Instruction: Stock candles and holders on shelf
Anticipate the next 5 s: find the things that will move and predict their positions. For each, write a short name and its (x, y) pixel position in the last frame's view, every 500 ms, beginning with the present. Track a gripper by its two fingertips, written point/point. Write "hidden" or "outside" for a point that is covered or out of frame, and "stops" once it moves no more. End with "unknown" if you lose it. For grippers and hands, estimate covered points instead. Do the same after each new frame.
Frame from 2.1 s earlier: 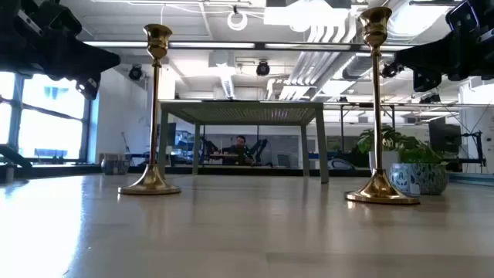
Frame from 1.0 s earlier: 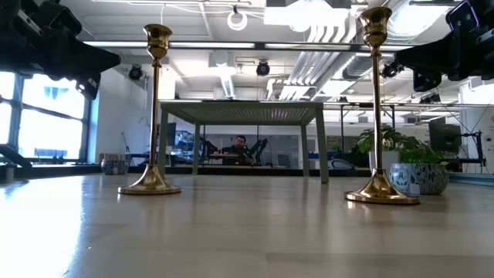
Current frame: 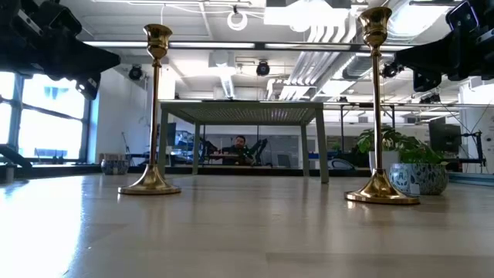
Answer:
robot's left gripper: (118, 60)/(118, 60) (118, 60)/(118, 60) (120, 49)/(120, 49) (127, 51)/(127, 51) (126, 32)/(123, 24) (128, 39)/(123, 8) (119, 2)/outside outside (107, 3)/outside (108, 1)/outside (108, 3)/outside
robot's right gripper: (395, 57)/(395, 58) (395, 57)/(395, 57) (395, 43)/(395, 43) (400, 18)/(400, 18) (401, 7)/(395, 17) (394, 18)/(388, 40) (401, 3)/(393, 27) outside/(403, 0) outside outside outside/(402, 1)

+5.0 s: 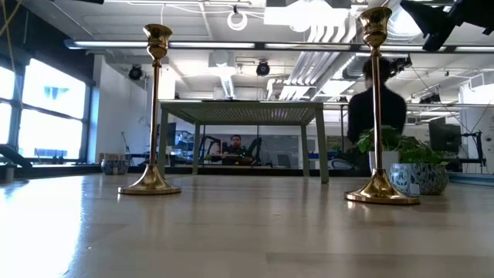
robot's left gripper: (108, 3)/outside (101, 5)/outside (103, 5)/outside (110, 4)/outside (111, 4)/outside (111, 6)/outside (110, 8)/outside (107, 13)/outside stops
robot's right gripper: outside/(402, 1) outside/(396, 3) outside/(381, 8) outside/(386, 9) outside outside outside/(379, 38) outside/(374, 42) (394, 12)/(368, 57) (387, 18)/(362, 57) (381, 40)/(359, 73)

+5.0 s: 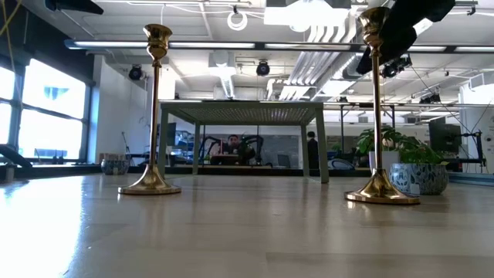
brass candlestick holder: (377, 108) (377, 108) (377, 108) (375, 107) (364, 94) (334, 51) (305, 8) (292, 2) (298, 4) (302, 8) (303, 12)
robot's left gripper: (107, 13)/outside (107, 13)/outside (107, 13)/outside (106, 14)/outside (105, 15)/outside (103, 17)/outside (103, 16)/outside (101, 16)/outside (101, 17)/outside (102, 17)/outside (98, 22)/outside
robot's right gripper: (381, 40)/(359, 73) (376, 38)/(357, 69) (370, 43)/(358, 66) (368, 50)/(362, 59) (354, 39)/(350, 49) outside outside outside outside outside outside

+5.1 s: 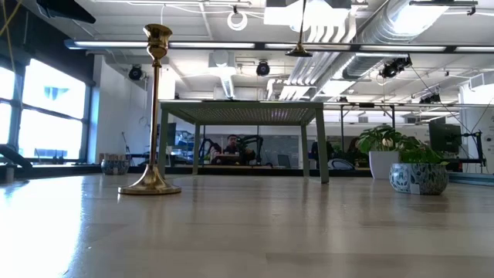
brass candlestick holder: (303, 13) (289, 39) (285, 51) (284, 60) (284, 68) (285, 72) (287, 76) stops
robot's left gripper: (98, 22)/outside (98, 41)/(97, 18) (100, 47)/(100, 26) stops
robot's right gripper: outside (284, 13)/(286, 16) (283, 28)/(285, 30) (277, 41)/(279, 44) (279, 46)/(281, 49) (279, 51)/(282, 54) (282, 54)/(285, 57) (283, 55)/(286, 58) (283, 55)/(286, 58) (282, 53)/(288, 61) (289, 53)/(295, 60)

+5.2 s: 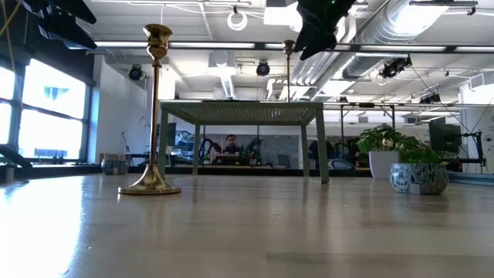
robot's left gripper: (99, 48)/(98, 24) (97, 47)/(94, 22) (103, 42)/(98, 17) (93, 53)/(101, 28) (85, 39)/(84, 17) outside outside outside outside (176, 31)/(183, 9) (137, 63)/(152, 57)
robot's right gripper: (297, 50)/(303, 57) (326, 22)/(331, 33) (341, 11)/(347, 25) (348, 1)/(353, 19) outside outside outside outside outside outside outside

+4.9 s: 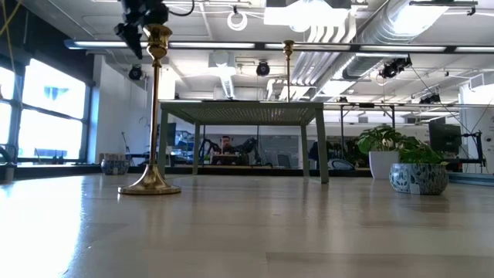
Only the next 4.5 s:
robot's left gripper: (141, 62)/(155, 54) (133, 74)/(147, 66) (119, 109)/(134, 101) (117, 123)/(132, 118) (117, 124)/(134, 122) (112, 132)/(133, 133) (105, 136)/(132, 140) (103, 144)/(133, 150) (103, 152)/(136, 156) (101, 157)/(135, 160)

